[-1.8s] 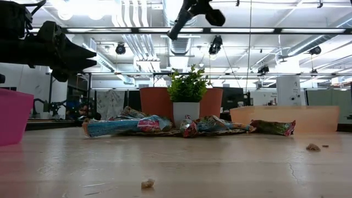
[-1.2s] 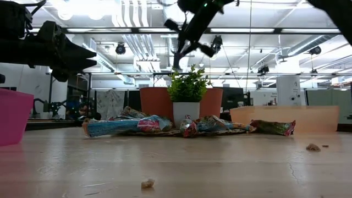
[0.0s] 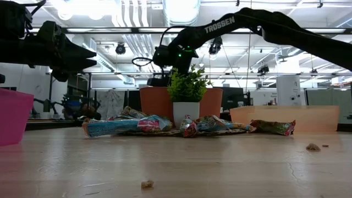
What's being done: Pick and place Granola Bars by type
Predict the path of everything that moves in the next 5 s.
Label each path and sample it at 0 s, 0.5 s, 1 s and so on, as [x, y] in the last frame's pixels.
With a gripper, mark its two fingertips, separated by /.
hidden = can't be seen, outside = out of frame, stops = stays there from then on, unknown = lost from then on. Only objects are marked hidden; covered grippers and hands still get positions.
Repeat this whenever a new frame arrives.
robot's right gripper: [169, 112]/[169, 112] [168, 111]/[173, 112] [169, 92]/[178, 94] [172, 75]/[181, 78] [187, 54]/[196, 59] [198, 30]/[211, 48] [232, 21]/[246, 48] [246, 70]/[266, 86] [251, 104]/[276, 109] [259, 124]/[283, 124] [266, 130]/[284, 129]

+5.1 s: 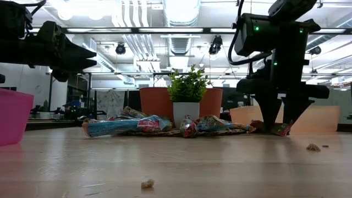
green and red granola bar: [271, 128] [267, 127] [256, 106] [240, 68] [220, 34] hidden hidden hidden hidden hidden hidden
robot's left gripper: [95, 65]/[95, 58] [95, 65]/[95, 58] [95, 65]/[95, 58] [95, 65]/[95, 58] [95, 65]/[95, 58] [95, 65]/[95, 58] [95, 65]/[95, 58] [95, 65]/[95, 58] [95, 65]/[95, 58] [94, 67]/[95, 58] [92, 29]/[87, 16]
robot's right gripper: [268, 130]/[283, 130] [275, 129]/[276, 129] [266, 106]/[266, 106] [250, 69]/[250, 69] [231, 36]/[231, 36] outside outside outside outside outside outside

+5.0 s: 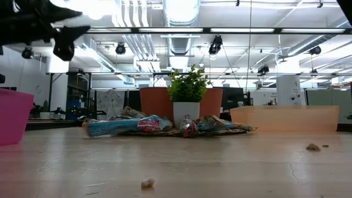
robot's left gripper: [92, 29]/[87, 16] outside outside outside outside outside outside outside outside outside outside

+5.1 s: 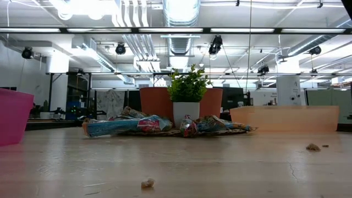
green and red granola bar: hidden hidden hidden hidden [15, 7] [12, 32] hidden hidden hidden hidden hidden

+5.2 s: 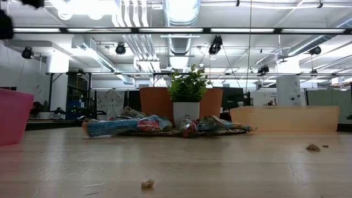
light blue granola bar: [116, 127] [116, 127] [116, 127] [116, 127] [116, 127] [116, 127] [116, 127] [119, 121] [128, 87] [143, 26] hidden
robot's left gripper: outside [85, 6]/outside [92, 46]/[94, 41] [107, 65]/[109, 62] [104, 99]/[107, 100] [100, 121]/[104, 124] [100, 128]/[102, 130] [101, 129]/[102, 129] [112, 88]/[112, 88] [130, 31]/[130, 31] outside

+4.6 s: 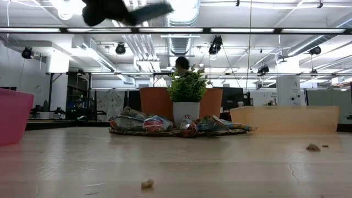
light blue granola bar: [146, 13] hidden hidden hidden hidden hidden hidden hidden hidden [282, 30] [295, 55]
robot's left gripper: [135, 19]/[135, 19] outside outside outside outside outside outside outside outside outside outside
robot's right gripper: outside outside outside outside outside outside outside outside outside [285, 33]/[285, 33] [294, 57]/[294, 57]

